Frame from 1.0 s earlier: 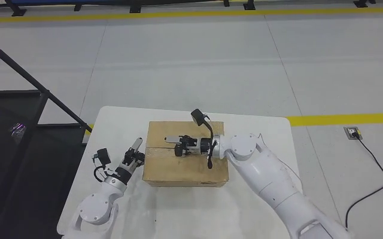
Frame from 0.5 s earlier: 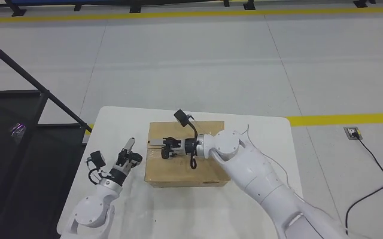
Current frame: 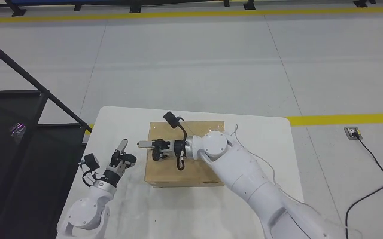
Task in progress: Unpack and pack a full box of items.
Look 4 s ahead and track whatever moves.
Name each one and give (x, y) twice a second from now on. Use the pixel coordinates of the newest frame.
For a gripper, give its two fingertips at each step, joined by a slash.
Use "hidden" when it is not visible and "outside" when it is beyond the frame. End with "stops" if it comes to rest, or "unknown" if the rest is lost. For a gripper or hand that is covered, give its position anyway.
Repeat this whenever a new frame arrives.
robot's left gripper: (131, 156)/(125, 139) (131, 157)/(125, 139) (133, 156)/(127, 138) (133, 154)/(128, 136) (134, 153)/(128, 136) (134, 154)/(129, 137) (134, 156)/(128, 139) (124, 152)/(113, 135) (120, 151)/(108, 135)
robot's right gripper: (138, 143)/(154, 153) (142, 145)/(158, 155) (157, 141)/(171, 152) (163, 140)/(176, 150) (173, 140)/(187, 151) (195, 138)/(204, 153) (213, 132)/(216, 149) (252, 129)/(240, 140) (256, 130)/(243, 139)

